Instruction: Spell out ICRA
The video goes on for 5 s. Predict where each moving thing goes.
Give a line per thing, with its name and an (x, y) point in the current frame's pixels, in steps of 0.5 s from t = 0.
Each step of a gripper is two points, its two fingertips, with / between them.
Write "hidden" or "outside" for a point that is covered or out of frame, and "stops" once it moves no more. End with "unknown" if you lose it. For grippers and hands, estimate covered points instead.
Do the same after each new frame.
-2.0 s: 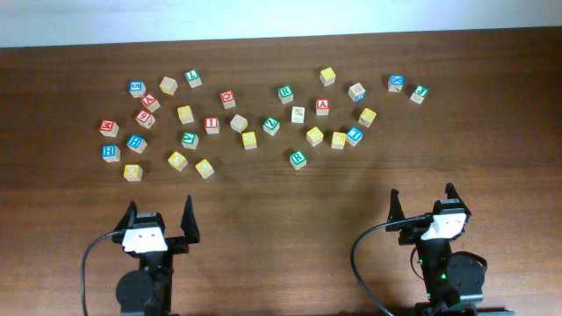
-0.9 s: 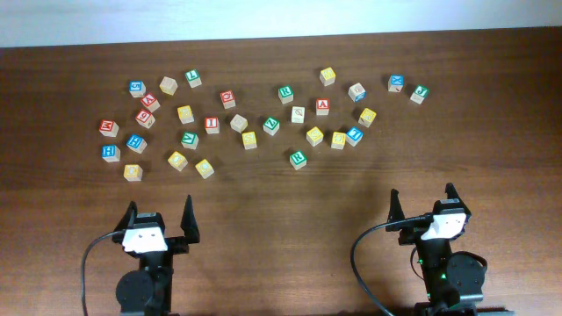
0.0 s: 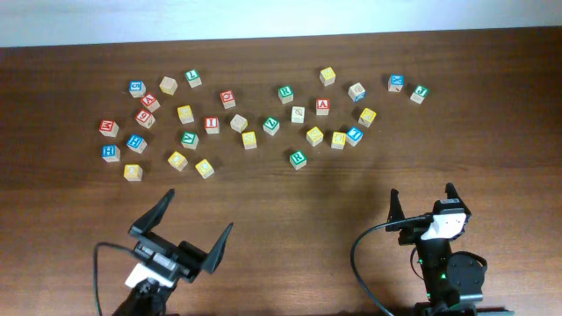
robot's left gripper: (174, 188)/(224, 216) (173, 134)/(221, 165) (150, 162)/(195, 148) (124, 156)/(164, 131) (142, 155)/(181, 133) (221, 144)/(262, 138) (267, 149)/(308, 151) (184, 166)/(224, 152) (141, 170)/(175, 143) (179, 164)/(218, 148) (182, 102)/(222, 95)

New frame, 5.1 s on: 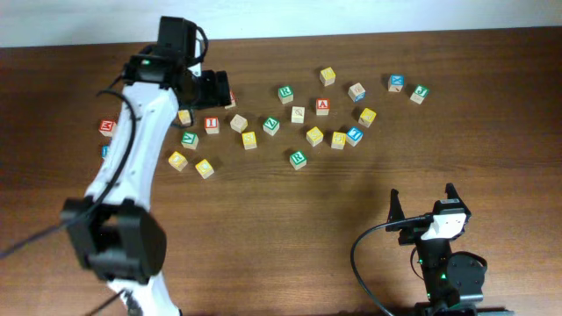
red letter I block: (212, 126) (212, 126) (212, 126) (212, 127) (209, 121) (204, 111) hidden hidden hidden hidden hidden
robot's left gripper: (183, 101)/(225, 94) (189, 110)/(222, 109) (198, 125)/(222, 125) (210, 126)/(219, 126) (213, 120)/(222, 119) (187, 135)/(197, 134) (221, 203)/(231, 202) (235, 238)/(244, 238) (227, 217)/(236, 217) (225, 206)/(236, 206) (222, 194)/(251, 192)

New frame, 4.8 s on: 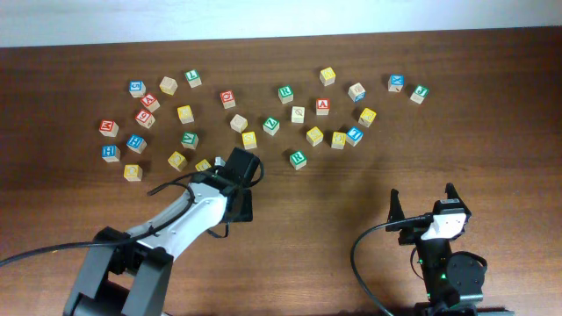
robot's left gripper: (217, 211)/(241, 210) (181, 159)/(228, 147) (144, 177)/(186, 152) (168, 175)/(209, 158) (187, 178)/(219, 160) (195, 176)/(212, 167) (199, 173)/(212, 166) (200, 173)/(211, 168) (219, 162)/(226, 159) (260, 195)/(268, 194) (254, 204)/(264, 203)

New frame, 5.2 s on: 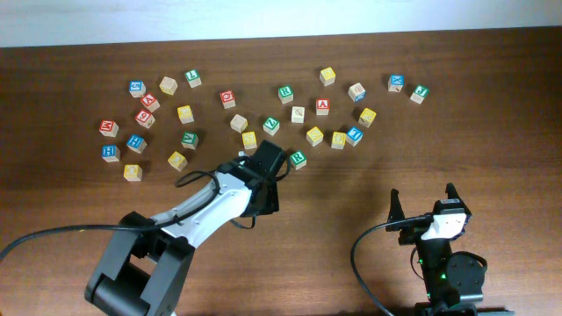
robot's left gripper: (253, 205)/(263, 204) (249, 207)/(266, 205) (248, 146)/(272, 143) (149, 151)/(191, 130) (205, 139)/(245, 135) (205, 126)/(247, 122) (139, 155)/(177, 130) (107, 145)/(141, 114) (102, 143)/(137, 112) (137, 132)/(173, 106) (224, 142)/(264, 138)

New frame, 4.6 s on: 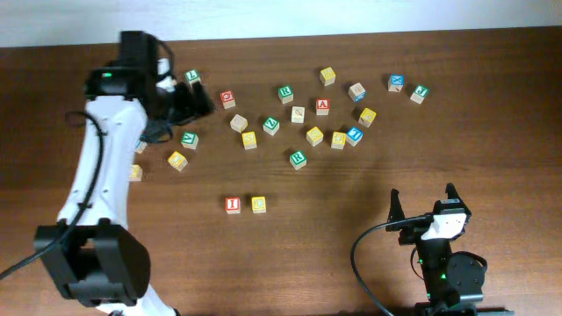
green letter R block: (298, 160) (298, 160) (298, 160) (298, 160) (298, 160) (298, 160) (298, 160) (298, 161) (298, 162) (298, 164) (292, 180)
robot's left gripper: (171, 126)/(209, 108) (225, 145)/(266, 142) (157, 150)/(198, 135) (133, 159)/(173, 140) stops
robot's right gripper: (395, 191)/(441, 187) (395, 191)/(441, 187) (395, 191)/(441, 187) (364, 207)/(399, 185) (393, 196)/(434, 157) (305, 136)/(340, 118) (290, 160)/(318, 146) (285, 164)/(307, 152) (290, 167)/(302, 161) (289, 163)/(297, 159) (289, 186)/(297, 184)

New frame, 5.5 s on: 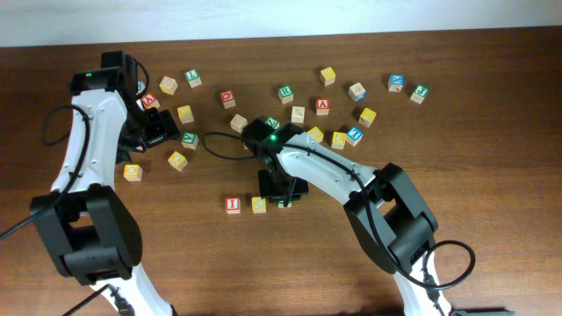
red letter A block: (322, 107) (322, 107) (322, 107) (322, 107) (322, 107) (322, 107) (322, 107) (322, 107) (327, 110) (343, 128) (336, 157)
robot's right gripper: (278, 200)/(286, 199) (281, 205)/(290, 204) (275, 206)/(289, 204) (270, 159)/(304, 156) (306, 82)/(338, 81) (310, 103)/(335, 101) (311, 105)/(331, 104) (315, 103)/(326, 103) (318, 107)/(326, 106) (340, 128)/(349, 128) (327, 154)/(337, 152)

